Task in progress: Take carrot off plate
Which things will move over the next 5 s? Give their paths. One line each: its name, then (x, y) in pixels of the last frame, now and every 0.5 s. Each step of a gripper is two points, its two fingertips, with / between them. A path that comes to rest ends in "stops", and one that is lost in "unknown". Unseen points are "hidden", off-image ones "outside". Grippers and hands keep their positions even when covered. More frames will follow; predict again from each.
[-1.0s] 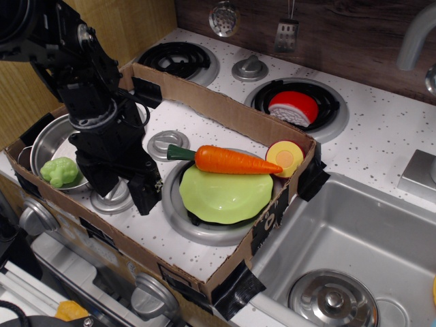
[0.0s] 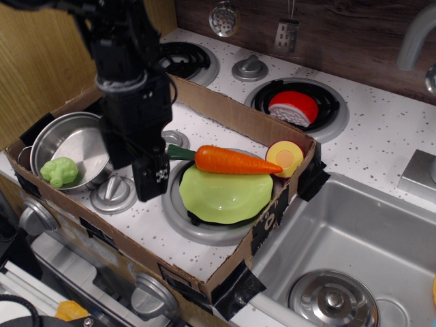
orange toy carrot: (225, 160) (225, 160) (225, 160) (225, 161) (225, 162) (221, 145) (200, 107) (184, 108) (169, 106) (167, 109) (173, 108)
black robot gripper: (149, 199)/(121, 168) (174, 182)/(162, 148) (203, 163)/(207, 129) (209, 175)/(215, 148) (200, 181)/(206, 161) (196, 164)/(202, 144) (174, 121)/(182, 103) (159, 116)/(172, 100) (146, 115)/(161, 99) (140, 120)/(162, 99) (134, 120)/(159, 94)

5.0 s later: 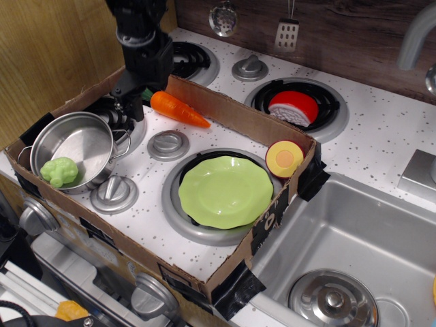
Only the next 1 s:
black robot gripper: (134, 120)/(159, 94) (170, 118)/(188, 89) (174, 117)/(190, 87)

